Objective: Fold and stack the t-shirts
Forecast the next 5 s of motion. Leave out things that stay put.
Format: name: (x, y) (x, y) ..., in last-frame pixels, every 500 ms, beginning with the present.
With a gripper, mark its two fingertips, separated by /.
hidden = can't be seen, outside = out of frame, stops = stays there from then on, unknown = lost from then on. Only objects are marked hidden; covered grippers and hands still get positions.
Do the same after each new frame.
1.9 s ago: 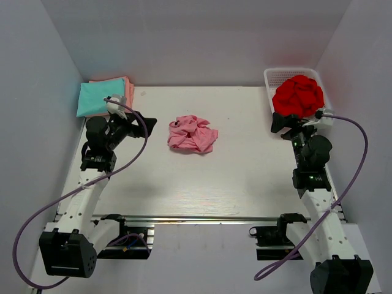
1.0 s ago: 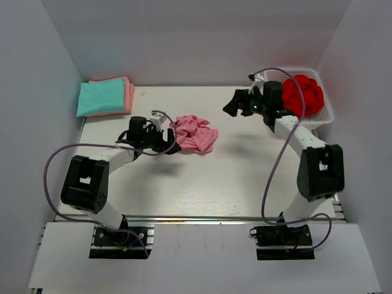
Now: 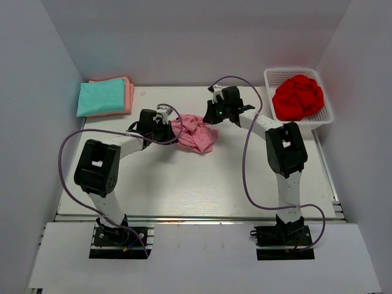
pink t-shirt: (194, 134) (184, 122) (178, 103) (180, 114) (188, 132) (190, 137) stops
robot's left gripper: (178, 140)/(178, 140) (158, 107)/(158, 107) (137, 91)/(137, 91) (129, 91)/(129, 91) (158, 126)/(174, 128) (152, 142)/(169, 143) (144, 181)/(156, 177) (151, 177)/(151, 177) (150, 162)/(150, 162) stops
robot's right gripper: (203, 120)/(203, 120) (222, 84)/(222, 84) (249, 64)/(249, 64) (272, 64)/(272, 64) (241, 112)/(242, 112) (235, 114)/(253, 114) (238, 120)/(256, 122) (239, 123)/(256, 125) (239, 126)/(256, 129) (244, 129)/(258, 133) (248, 130)/(248, 130)

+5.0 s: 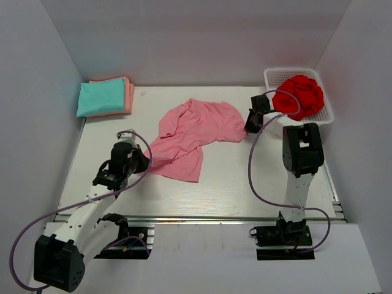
pink t-shirt: (192, 136) (191, 135) (208, 117) (210, 128) (208, 146) (203, 169) (198, 169) (196, 165) (196, 168) (197, 176) (197, 178)
robot's left gripper: (149, 160)/(149, 160) (138, 126)/(138, 126) (106, 100)/(106, 100) (57, 109)/(57, 109) (36, 112)/(36, 112) (130, 106)/(130, 106) (142, 123)/(142, 123) (139, 115)/(139, 115) (134, 124)/(134, 124) (128, 145)/(128, 145) (113, 148)/(129, 139)
robot's right gripper: (248, 131)/(248, 131) (258, 95)/(258, 95) (301, 49)/(301, 49) (371, 47)/(371, 47) outside (272, 84)/(272, 84) (245, 103)/(245, 103) (247, 103)/(247, 103) (251, 126)/(251, 126) (251, 169)/(251, 169) (252, 160)/(266, 165)

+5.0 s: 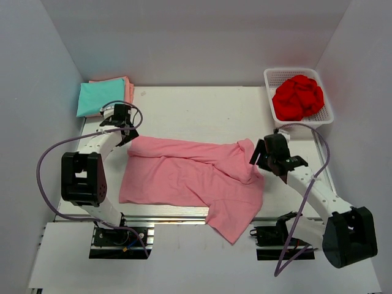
pink t-shirt: (197, 178) (197, 178) (196, 178) (196, 176) (195, 176) (200, 167) (204, 157) (205, 154) stops
robot's left gripper: (113, 148)/(129, 139) (130, 142)/(137, 139) (140, 144)/(140, 144) (138, 144)/(138, 144) (138, 143)/(138, 143) (138, 142)/(138, 142) (143, 131)/(143, 131) (139, 126)/(147, 121) (129, 162)/(145, 152) (128, 184)/(140, 174) (131, 180)/(134, 177)
robot's right gripper: (252, 160)/(266, 165) (247, 143)/(260, 144) (253, 143)/(253, 143) (265, 141)/(265, 141) (253, 139)/(265, 142) (235, 156)/(245, 160) (243, 131)/(252, 136) (244, 112)/(258, 116) (244, 146)/(260, 149) (238, 170)/(254, 172) (238, 176)/(255, 177)

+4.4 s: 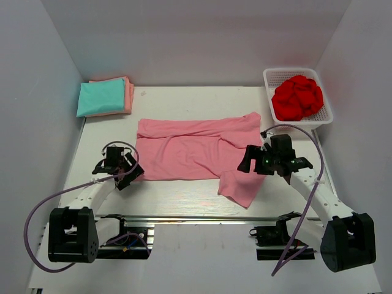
pink t-shirt: (205, 153) (205, 153) (205, 153) (205, 153) (204, 152) (203, 148) (201, 139) stops
robot's left gripper: (129, 183)/(142, 173) (129, 182)/(133, 179) (136, 173)/(136, 173) (132, 174)/(132, 174) (132, 172)/(132, 172) (131, 157)/(131, 157) (127, 140)/(127, 140) (131, 130)/(131, 130) (127, 127)/(142, 118) (148, 130)/(162, 124) (145, 140)/(159, 133)
robot's right gripper: (238, 168)/(254, 170) (238, 174)/(255, 175) (236, 189)/(252, 191) (238, 204)/(250, 205) (242, 193)/(242, 193) (245, 161)/(245, 161) (251, 130)/(251, 130) (248, 115)/(248, 115) (241, 112)/(256, 113) (238, 139)/(255, 142) (246, 138)/(262, 143)

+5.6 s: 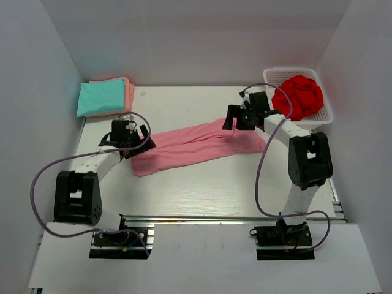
pink t-shirt: (200, 145) (200, 145) (200, 145) (200, 145) (200, 146) (202, 145) (208, 150) (208, 150) (216, 138) (219, 134) (219, 134)
robot's left gripper: (139, 152)/(155, 146) (129, 149)/(146, 142) (129, 150)/(146, 142) (131, 148)/(148, 141) (149, 152)/(164, 146) (183, 182)/(194, 180) (196, 171)/(207, 178) (174, 162)/(191, 167) (174, 167)/(191, 172) (182, 173)/(196, 178) (195, 176)/(196, 176)
robot's right gripper: (223, 128)/(238, 128) (220, 130)/(234, 130) (206, 124)/(218, 129) (206, 115)/(218, 123) (218, 132)/(233, 136) (209, 107)/(221, 109) (203, 101)/(216, 99) (208, 144)/(224, 144) (214, 122)/(230, 123) (221, 142)/(237, 142) (224, 179)/(236, 181)

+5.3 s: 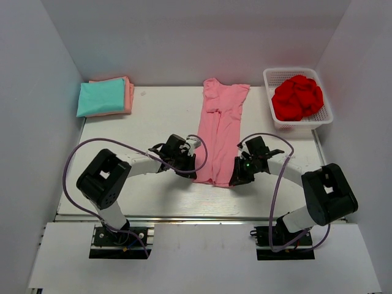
pink t-shirt: (219, 134) (220, 136) (220, 128) (221, 119) (221, 117) (221, 117) (221, 117) (221, 117) (219, 125) (214, 142) (213, 153)
robot's left gripper: (197, 177)/(197, 177) (200, 178)/(200, 178) (207, 145)/(207, 145) (205, 122)/(205, 122) (205, 118)/(206, 118) (187, 109)/(197, 107) (193, 144)/(202, 145) (200, 144)/(204, 145) (199, 153)/(199, 153) (200, 166)/(200, 166) (196, 153)/(196, 153)
robot's right gripper: (229, 184)/(230, 184) (231, 178)/(231, 178) (234, 147)/(234, 147) (238, 127)/(238, 127) (236, 118)/(236, 118) (232, 104)/(246, 111) (233, 147)/(246, 153) (234, 147)/(238, 149) (238, 153)/(238, 153) (239, 159)/(239, 159) (240, 154)/(240, 154)

